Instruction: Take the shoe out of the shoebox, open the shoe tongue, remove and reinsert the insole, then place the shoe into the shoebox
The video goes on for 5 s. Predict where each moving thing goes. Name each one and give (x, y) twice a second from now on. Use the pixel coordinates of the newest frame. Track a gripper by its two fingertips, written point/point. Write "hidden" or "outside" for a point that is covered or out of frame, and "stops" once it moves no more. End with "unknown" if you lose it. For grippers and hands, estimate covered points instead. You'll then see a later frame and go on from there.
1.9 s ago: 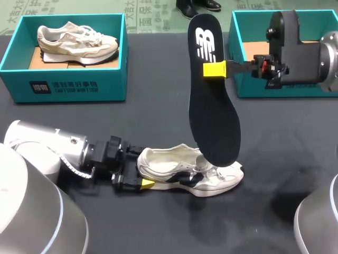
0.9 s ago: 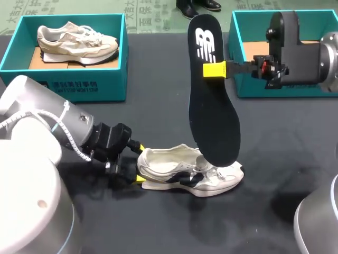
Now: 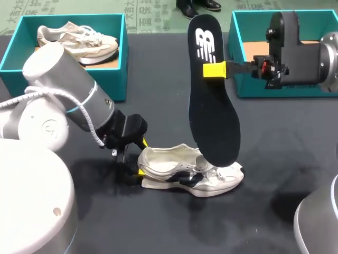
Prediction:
white sneaker: (189, 171) (189, 171) (189, 171) (189, 171) (189, 171) (189, 171) (189, 171) (189, 171) (187, 167) (185, 163) (173, 164)
robot's left gripper: (145, 149)/(142, 173) (147, 151)/(144, 176) (150, 149)/(146, 173) (153, 142)/(150, 167) (156, 129)/(153, 154) (170, 126)/(168, 149) (179, 134)/(178, 157) (183, 145)/(182, 159) (182, 154)/(182, 155) (177, 149)/(177, 149) (167, 147)/(166, 147)

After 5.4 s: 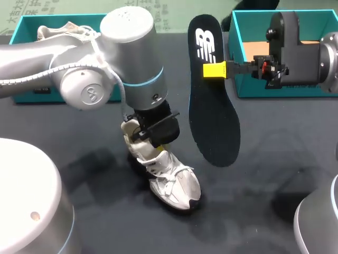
white sneaker: (163, 165) (160, 165) (158, 166) (162, 162) (166, 159) (170, 156) (172, 154) stops
robot's left gripper: (163, 147)/(162, 148) (164, 147)/(163, 147) (164, 146)/(163, 147) (170, 142)/(169, 142) (179, 140)/(178, 140) (185, 141)/(183, 141) (194, 138)/(182, 139) (197, 121)/(170, 127) (189, 87)/(166, 101) (183, 83)/(163, 99) (175, 62)/(165, 81)

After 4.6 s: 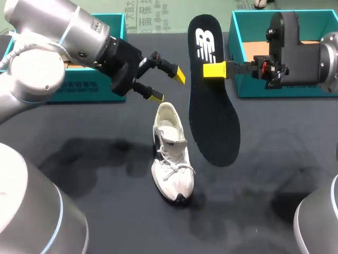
black and blue insole: (212, 94) (212, 94) (212, 94) (218, 87) (219, 76) (218, 63) (217, 60) (206, 61) (198, 63) (196, 65) (194, 67)
robot's left gripper: (183, 80)/(164, 96) (175, 61)/(167, 80) (175, 53)/(169, 78) stops
robot's right gripper: (204, 69)/(203, 69) (204, 69)/(203, 69) (204, 69)/(203, 69) (207, 65)/(207, 65) (214, 39)/(214, 40) (208, 29)/(208, 30) (208, 33)/(208, 34) (199, 34)/(200, 35) (190, 37)/(191, 38) (190, 42)/(190, 45) (186, 44)/(186, 46)

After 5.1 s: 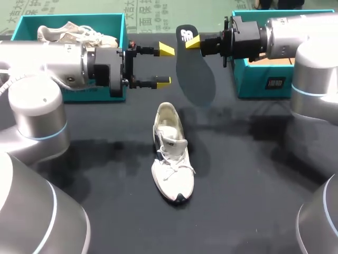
black and blue insole: (194, 67) (191, 69) (191, 69) (192, 67) (187, 66) (174, 65) (158, 59) (157, 54) (156, 53) (155, 52) (157, 57)
robot's left gripper: (174, 53)/(171, 78) (187, 54)/(185, 70) (190, 58)/(189, 67) (191, 61)/(190, 64) (192, 62)/(191, 64) (172, 63)/(172, 65) (156, 58)/(156, 60) (159, 58)/(159, 60) (152, 52)/(152, 53) (152, 52)/(151, 52) (158, 54)/(157, 53)
robot's right gripper: (186, 44)/(186, 46) (184, 46)/(184, 48) (183, 46)/(184, 48) (183, 45)/(184, 48) (184, 41)/(185, 50) (196, 36)/(196, 62) stops

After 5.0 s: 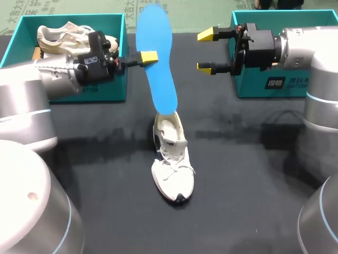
black and blue insole: (157, 57) (161, 68) (167, 71) (166, 72) stops
robot's left gripper: (158, 54)/(157, 53) (162, 59)/(162, 58) (168, 61)/(168, 60) (166, 64)/(166, 63) stops
robot's right gripper: (198, 37)/(198, 63) (198, 37)/(198, 63) (198, 37)/(198, 63) (198, 38)/(200, 63) (193, 24)/(204, 49) (173, 14)/(196, 37) (154, 29)/(187, 41) (147, 44)/(183, 47) (142, 47)/(179, 47) (147, 34)/(184, 42) (166, 30)/(196, 47)

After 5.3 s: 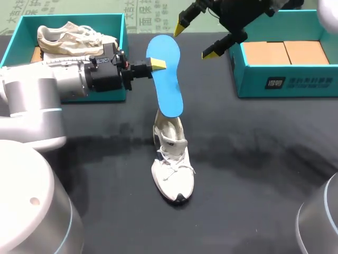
black and blue insole: (166, 74) (166, 74) (166, 74) (164, 71) (158, 61) (151, 47) (149, 43) (148, 48) (147, 53) (150, 59) (153, 65)
robot's left gripper: (166, 64)/(166, 63) (166, 64)/(166, 63) (166, 64)/(166, 63) (166, 64)/(166, 63) (160, 52)/(160, 52) (150, 45)/(150, 45) (150, 48)/(150, 49) (149, 46)/(149, 48) (151, 54)/(152, 56) (148, 61)/(148, 63) (154, 61)/(154, 62)
robot's right gripper: (175, 33)/(201, 54) (181, 40)/(199, 64) (188, 46)/(198, 72) (190, 50)/(196, 76) stops

